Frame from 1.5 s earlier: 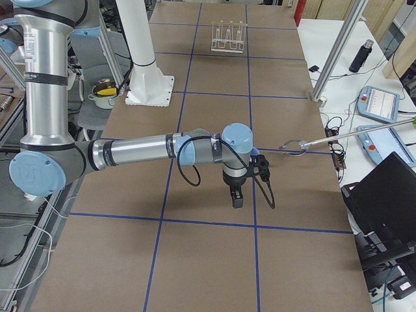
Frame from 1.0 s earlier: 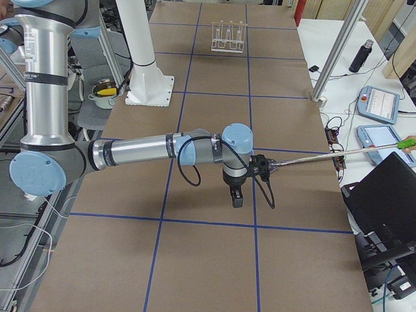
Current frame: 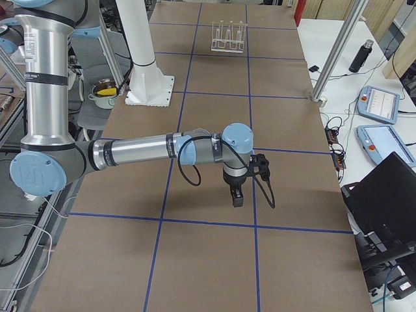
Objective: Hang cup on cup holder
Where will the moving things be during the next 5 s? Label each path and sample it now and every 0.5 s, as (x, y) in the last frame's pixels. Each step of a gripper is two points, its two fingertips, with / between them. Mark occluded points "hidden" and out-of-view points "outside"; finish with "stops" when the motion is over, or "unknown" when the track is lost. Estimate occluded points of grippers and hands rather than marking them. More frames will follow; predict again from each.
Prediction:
robot's right gripper: (231, 182)/(236, 204) (231, 182)/(236, 203) (231, 181)/(236, 203) (231, 182)/(236, 203) (231, 180)/(236, 202) (237, 160)/(243, 180) (245, 147)/(249, 165) (248, 151)/(252, 168) (245, 156)/(250, 172) (246, 161)/(246, 165) (252, 146)/(252, 147)

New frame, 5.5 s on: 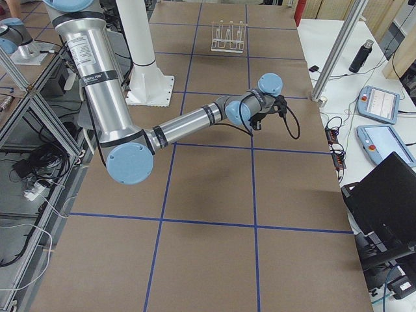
light blue cup: hidden hidden hidden hidden hidden hidden (230, 40) (229, 37) (226, 34) (224, 31) (221, 28)
robot's left gripper: outside/(229, 2) (237, 3)/(235, 3) (242, 16)/(243, 15) (239, 30)/(241, 24) (235, 36)/(238, 29) (230, 42)/(234, 34) (227, 40)/(233, 27) (225, 34)/(232, 18) (221, 35)/(229, 19) (217, 35)/(225, 18) (217, 35)/(225, 18)
robot's right gripper: (252, 124)/(252, 125) (245, 97)/(245, 98) (242, 82)/(242, 83) (236, 70)/(236, 71) (228, 70)/(228, 71) (229, 59)/(228, 59) (228, 47)/(227, 48) (225, 44)/(225, 44) (222, 37)/(222, 38) (219, 36)/(219, 37) (217, 36)/(216, 37)

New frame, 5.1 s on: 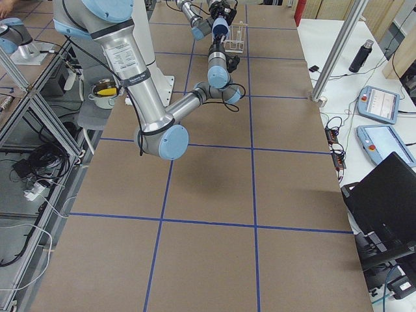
light blue cup: (220, 28) (222, 28) (225, 29) (231, 30) (250, 28) (260, 14) (252, 16) (243, 18) (241, 21) (240, 24) (240, 27)
robot's left gripper: (217, 35)/(225, 18) (217, 35)/(223, 21) (217, 35)/(222, 22) (226, 35)/(230, 23) (247, 31)/(249, 23) (258, 14)/(260, 11) (254, 7)/(255, 8) (244, 12)/(244, 17) (242, 17)/(242, 23) (242, 19)/(242, 25) (241, 22)/(241, 28)
robot's right gripper: (217, 36)/(216, 37) (217, 36)/(216, 37) (222, 32)/(216, 43) (227, 45)/(221, 62) (232, 77)/(233, 95) (240, 116)/(245, 135) (251, 145)/(257, 164) (248, 155)/(256, 173) (245, 154)/(253, 172) stops

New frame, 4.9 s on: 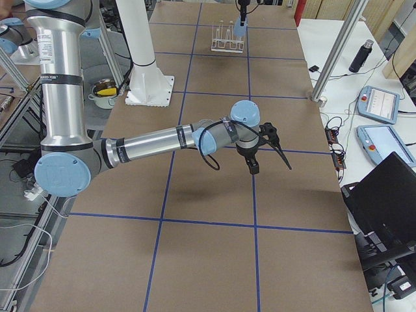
light blue cup: (240, 27) (241, 29) (240, 33) (240, 37) stops
robot's left gripper: (241, 22)/(241, 28) (242, 25)/(242, 30) (241, 26)/(241, 31) (241, 26)/(240, 32) (241, 17)/(240, 24) (241, 0)/(238, 7) outside/(236, 3) stops
robot's right gripper: (245, 153)/(253, 171) (245, 152)/(253, 171) (245, 152)/(253, 171) (244, 150)/(252, 169) (241, 145)/(249, 164) (241, 151)/(247, 170) (238, 161)/(244, 181) (237, 163)/(242, 184) (237, 167)/(243, 187) (234, 171)/(240, 190) (231, 171)/(237, 191)

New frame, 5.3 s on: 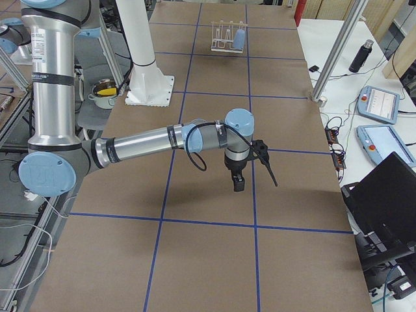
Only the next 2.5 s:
robot's right gripper: (231, 170)/(237, 189) (232, 169)/(238, 189) (235, 167)/(241, 186) (237, 165)/(244, 184) (238, 164)/(245, 184) (240, 162)/(247, 182)

